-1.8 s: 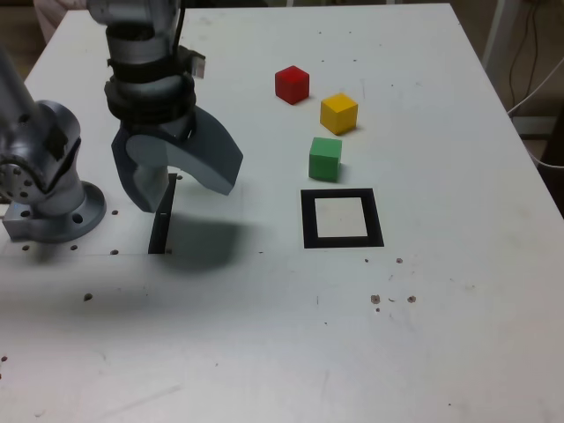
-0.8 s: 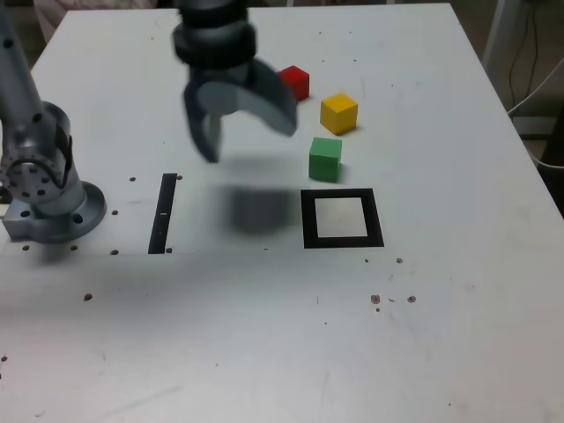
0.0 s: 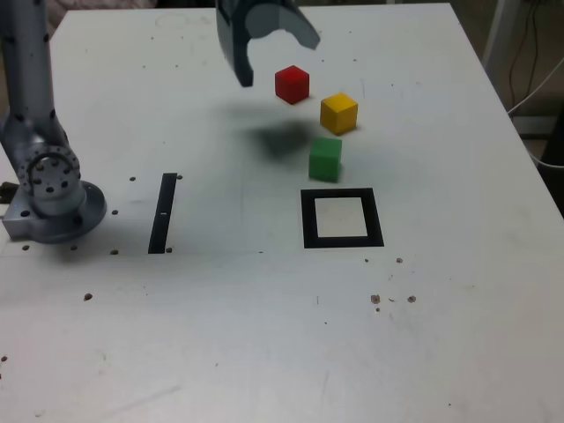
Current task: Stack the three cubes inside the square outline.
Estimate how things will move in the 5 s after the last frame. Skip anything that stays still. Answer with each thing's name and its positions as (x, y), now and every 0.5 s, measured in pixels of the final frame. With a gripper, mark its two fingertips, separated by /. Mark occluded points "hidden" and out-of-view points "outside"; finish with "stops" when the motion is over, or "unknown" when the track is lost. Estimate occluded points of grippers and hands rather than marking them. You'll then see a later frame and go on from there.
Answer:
red cube: (292, 85) (292, 85) (292, 85) (292, 85) (292, 85) (293, 85) (299, 80) (306, 75) (310, 73) (320, 110) (334, 154)
gripper: (310, 69)/(247, 79) (304, 57)/(250, 68) (313, 61)/(264, 73) (308, 77)/(264, 86) (310, 85)/(274, 94) (306, 89)/(279, 96) (299, 90)/(282, 95) (304, 83)/(286, 87) (323, 80)/(301, 82) (322, 112)/(296, 111) (348, 164)/(321, 162)

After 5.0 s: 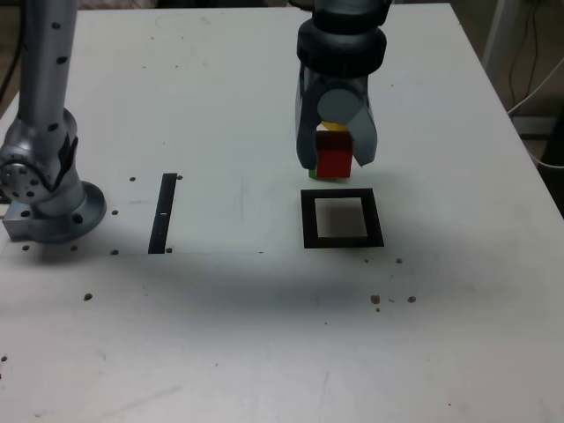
red cube: (334, 154) (339, 179) (345, 197) (346, 202) stops
gripper: (348, 164)/(321, 162) (355, 195)/(325, 193) (358, 204)/(330, 203) (373, 212)/(331, 210) (394, 209)/(321, 206) (382, 175)/(305, 176) (368, 113)/(296, 119) (369, 72)/(310, 89) (361, 98)/(311, 110) (363, 114)/(322, 124) (354, 116)/(324, 123)

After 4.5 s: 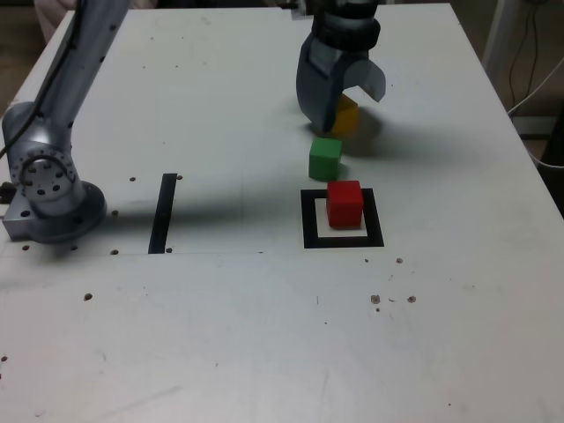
yellow cube: (339, 114) (337, 115) (337, 113) (343, 100) (337, 101) (324, 126) (330, 150) (340, 159) (338, 169) (344, 173) (346, 176)
gripper: (363, 114)/(322, 124) (354, 116)/(324, 123) (340, 121)/(320, 125) (343, 103)/(326, 107) (347, 109)/(326, 109) (329, 137)/(306, 136) (341, 159)/(318, 157) (349, 168)/(326, 166) (345, 177)/(322, 175) (349, 181)/(326, 180) (353, 184)/(329, 182)

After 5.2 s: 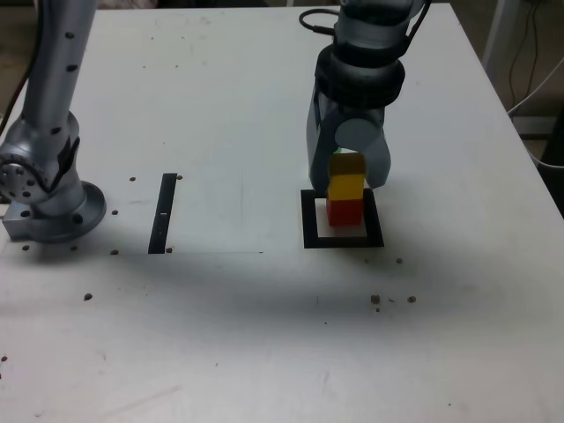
gripper: (364, 185)/(330, 183) (392, 185)/(332, 182) (403, 183)/(327, 178) (366, 135)/(287, 133) (341, 128)/(267, 114) (361, 157)/(293, 142) (367, 171)/(301, 155) (364, 180)/(302, 164) (353, 181)/(299, 165) (334, 175)/(300, 165) (318, 169)/(302, 164)

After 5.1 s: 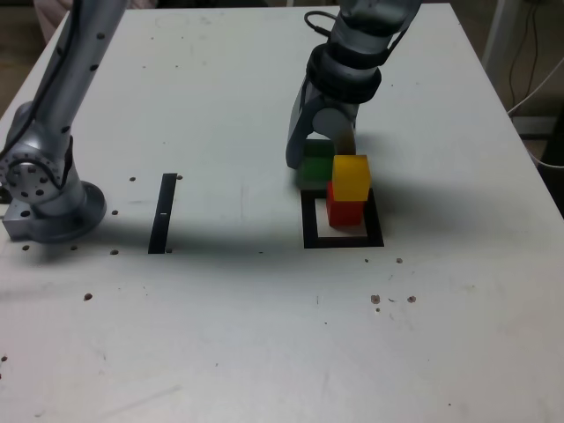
green cube: (318, 160) (319, 141) (335, 106) (344, 105) (344, 125) (348, 136) (350, 140) (350, 142) (350, 147) (352, 149) (359, 152)
gripper: (317, 169)/(303, 164) (317, 151)/(303, 148) (337, 115)/(324, 113) (344, 111)/(332, 109) (339, 133)/(327, 131) (346, 145)/(334, 143) (345, 149)/(334, 147) (350, 152)/(333, 149) (350, 156)/(333, 152) (381, 165)/(333, 155) (406, 169)/(327, 151)

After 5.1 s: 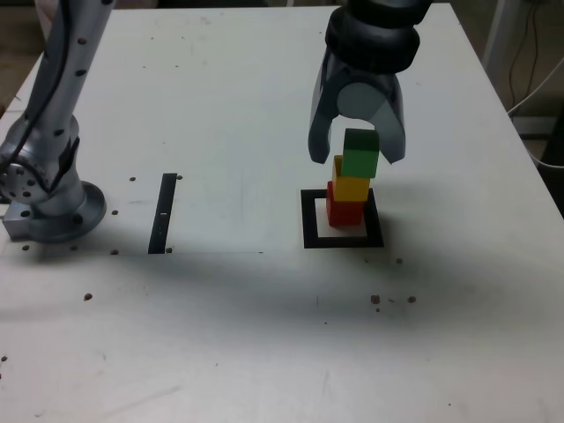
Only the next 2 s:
gripper: (404, 169)/(325, 152) (401, 162)/(321, 145) (373, 128)/(288, 116) (308, 116)/(228, 107) (247, 149)/(169, 134)

